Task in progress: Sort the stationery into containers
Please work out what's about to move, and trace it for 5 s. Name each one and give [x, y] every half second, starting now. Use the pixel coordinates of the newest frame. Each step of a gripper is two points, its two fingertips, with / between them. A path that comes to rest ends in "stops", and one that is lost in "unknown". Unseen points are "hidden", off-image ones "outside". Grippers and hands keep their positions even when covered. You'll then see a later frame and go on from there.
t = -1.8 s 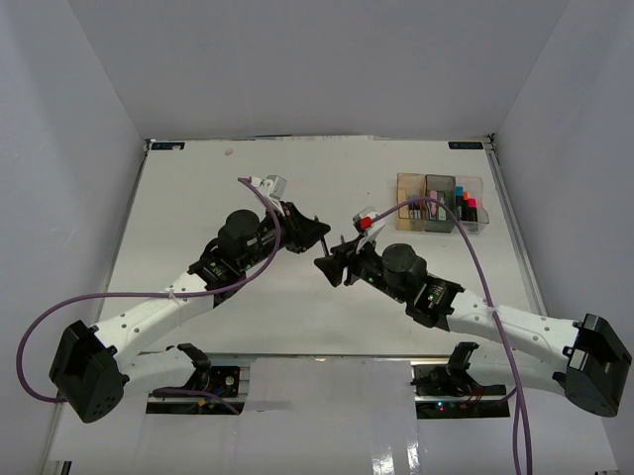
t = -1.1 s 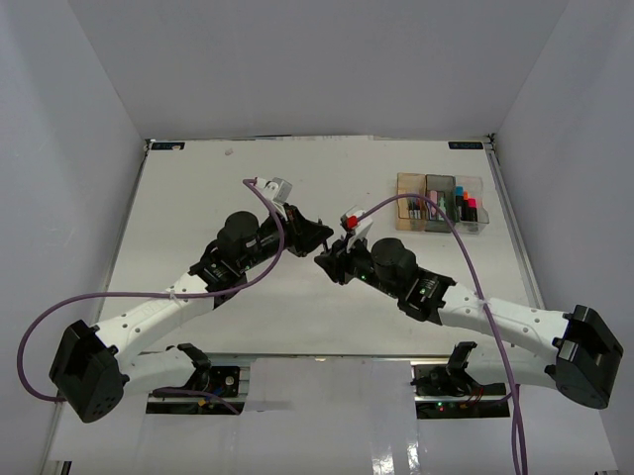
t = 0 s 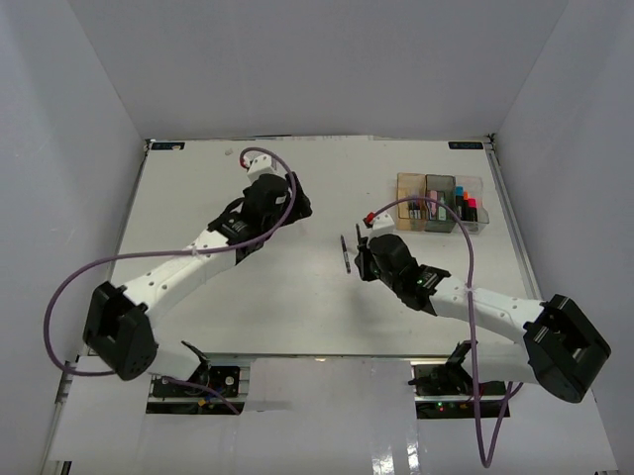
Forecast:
dark green pen: [360, 241] [371, 243] [372, 244] [363, 249] [344, 246] [319, 238] [305, 232] [305, 228] [305, 228] [306, 226] [305, 222]
clear pen cap: [300, 230] [300, 230] [300, 230] [297, 230] [295, 218] [294, 195] stops
robot's left gripper: [280, 209]/[307, 201] [285, 222]/[304, 216] [290, 229]/[304, 225] [297, 229]/[300, 228] [302, 196]/[305, 195] [294, 187]/[296, 187] [295, 189]/[297, 191] stops
robot's right gripper: [357, 259]/[359, 259] [368, 259]/[370, 259] [368, 259]/[370, 258] [364, 261]/[366, 260] [329, 260]/[331, 259] [304, 258]/[305, 257] [297, 245]/[298, 243] [297, 241]/[298, 240] [297, 240]/[298, 238] [298, 239]/[299, 237] [296, 234]/[297, 232]

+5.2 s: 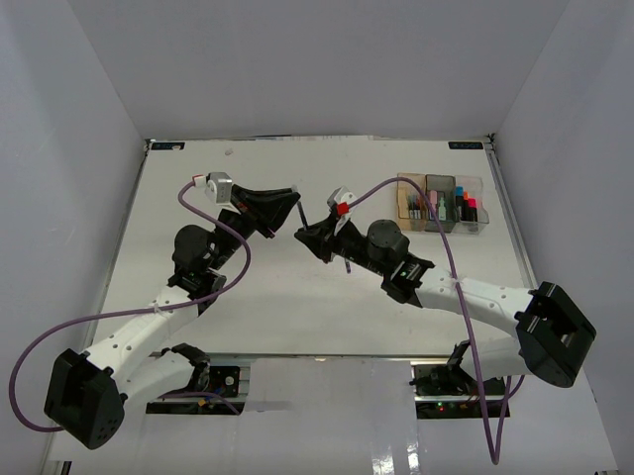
dark green pen: [304, 220] [304, 217] [304, 217] [304, 218] [312, 214] [315, 211] stops
clear pen cap: [295, 192] [296, 191] [296, 193] [296, 195] [304, 190] [308, 189] hidden hidden hidden hidden hidden
robot's left gripper: [296, 191]/[299, 193] [297, 191]/[300, 194] [293, 192]/[307, 203] [276, 170]/[296, 185] [275, 154]/[294, 158] [298, 169]/[317, 168] [307, 177]/[319, 176] [313, 180]/[321, 179] stops
robot's right gripper: [295, 232]/[296, 230] [295, 231]/[296, 229] [295, 227]/[296, 225] [296, 232]/[298, 230] [310, 227]/[311, 226] [310, 222]/[312, 221] stops

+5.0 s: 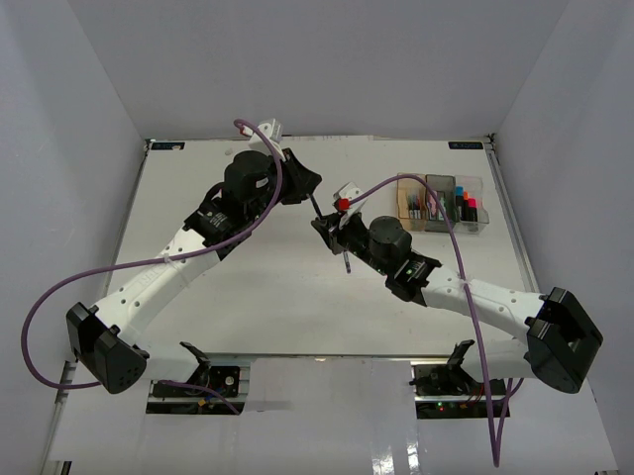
dark green pen: [317, 210] [318, 210] [319, 208] [320, 207] [320, 205] [321, 205] [320, 205] [316, 210] [315, 220] [316, 226] [317, 227]
robot's left gripper: [318, 179]/[321, 178] [319, 180]/[322, 180] [320, 178]/[323, 178] [320, 177]/[323, 176] [320, 175]/[323, 175] [321, 176]/[324, 175] [319, 174]/[322, 173] [316, 178]/[319, 178] [323, 194]/[326, 193] [323, 206]/[326, 206] [324, 202]/[327, 202]
robot's right gripper: [312, 220]/[314, 219] [313, 221]/[315, 219] [315, 219]/[316, 217] [315, 217]/[316, 215] [316, 215]/[317, 214] [317, 216]/[318, 214] [316, 215]/[318, 213] [312, 221]/[313, 219] [297, 227]/[308, 214] [304, 237]/[316, 222] [309, 235]/[315, 229]

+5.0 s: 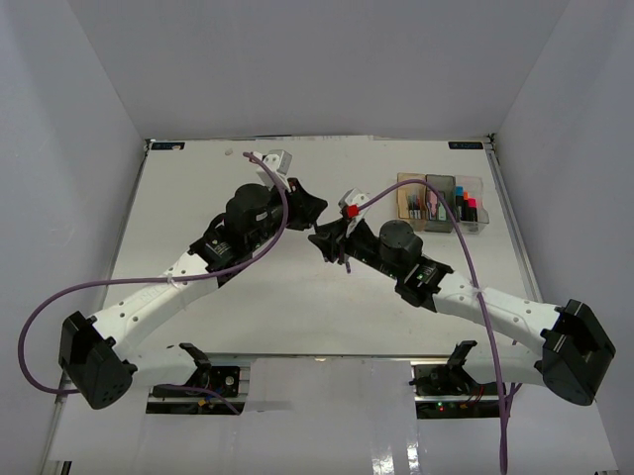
dark green pen: [317, 227] [321, 227] [351, 224] [415, 189] [411, 204] stops
purple pen: [345, 253] [345, 253] [345, 253] [345, 253] [345, 253] [345, 253] [345, 253] [342, 250] [323, 225] [306, 202] [303, 203]
clear pen cap: hidden hidden [346, 207] hidden hidden hidden [410, 193] stops
robot's left gripper: [324, 202]/[327, 202] [319, 201]/[336, 203] [277, 176]/[304, 173] [255, 205]/[282, 202] [254, 213]/[281, 210] [253, 212]/[280, 208] [252, 212]/[278, 207] [251, 212]/[278, 206] [253, 212]/[279, 207] [270, 201]/[290, 200] [302, 203]/[317, 206]
robot's right gripper: [309, 235]/[315, 228] [315, 233]/[317, 231] [350, 230]/[352, 229] [414, 181]/[416, 181] [409, 196]/[418, 196] [387, 205]/[398, 204] [351, 266]/[361, 263] [347, 266]/[352, 264] [333, 268]/[334, 268] [310, 222]/[311, 221] [308, 224]/[309, 224]

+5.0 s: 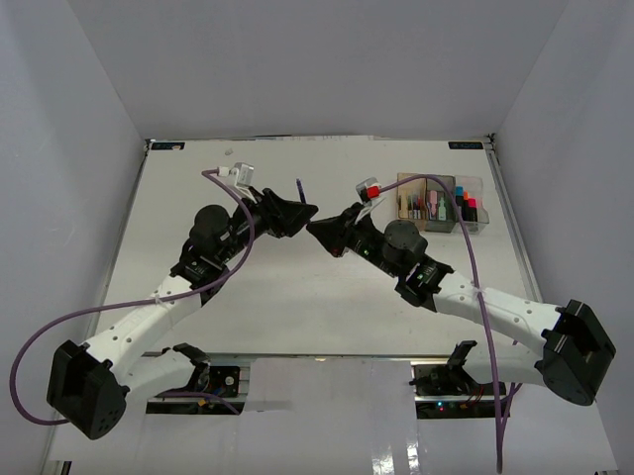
purple pen: [303, 203] [302, 203] [304, 206] [292, 205] [272, 208] [274, 213] [274, 213] [278, 217] [282, 223] [286, 225] [285, 227]
translucent pen cap: [354, 251] hidden hidden hidden [354, 251] hidden hidden hidden [325, 188] [307, 182] [292, 189]
robot's left gripper: [302, 203]/[317, 206] [312, 201]/[319, 203] [316, 207]/[318, 207] [296, 195]/[298, 196] [280, 211]/[282, 212] [281, 213]/[283, 214] [282, 214]/[284, 215] [284, 217]/[286, 218] [294, 224]/[296, 226] [298, 227]/[300, 229] [298, 229]/[299, 231]
robot's right gripper: [308, 224]/[309, 224] [306, 224]/[307, 223] [307, 228]/[310, 226] [327, 241]/[351, 231] [350, 245]/[368, 234] [351, 252]/[363, 242] [348, 254]/[357, 245] [349, 247]/[350, 246] [324, 184]/[326, 183] [304, 177]/[305, 176] [292, 183]/[293, 181]

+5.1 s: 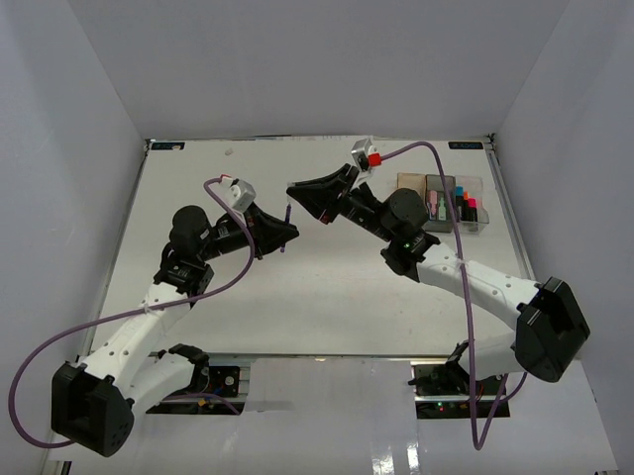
purple pen: [285, 228] [285, 229] [285, 229] [284, 231] [284, 232] [286, 231] [289, 225] [287, 230] [286, 235] [286, 239] [285, 242]
translucent pen cap: [289, 191] [287, 194] [287, 196] [288, 197] [288, 199] [288, 202] [295, 201] [291, 205] [288, 210] [287, 214] [287, 218]
robot's left gripper: [298, 229]/[299, 231] [298, 231]/[299, 233] [297, 231]/[298, 234] [297, 231]/[298, 234] [297, 233]/[298, 236] [297, 231]/[298, 234] [301, 223]/[302, 226] [299, 230]/[300, 233] [298, 235]/[299, 237] [296, 238]/[297, 240] [296, 242]/[297, 244]
robot's right gripper: [288, 187]/[289, 185] [285, 189]/[285, 188] [286, 188]/[287, 187] [287, 193]/[288, 192] [287, 195]/[288, 193] [285, 200]/[286, 198] [292, 196]/[293, 195] [287, 204]/[288, 203] [285, 210]/[286, 208] [283, 215]/[284, 213] [284, 220]/[285, 218]

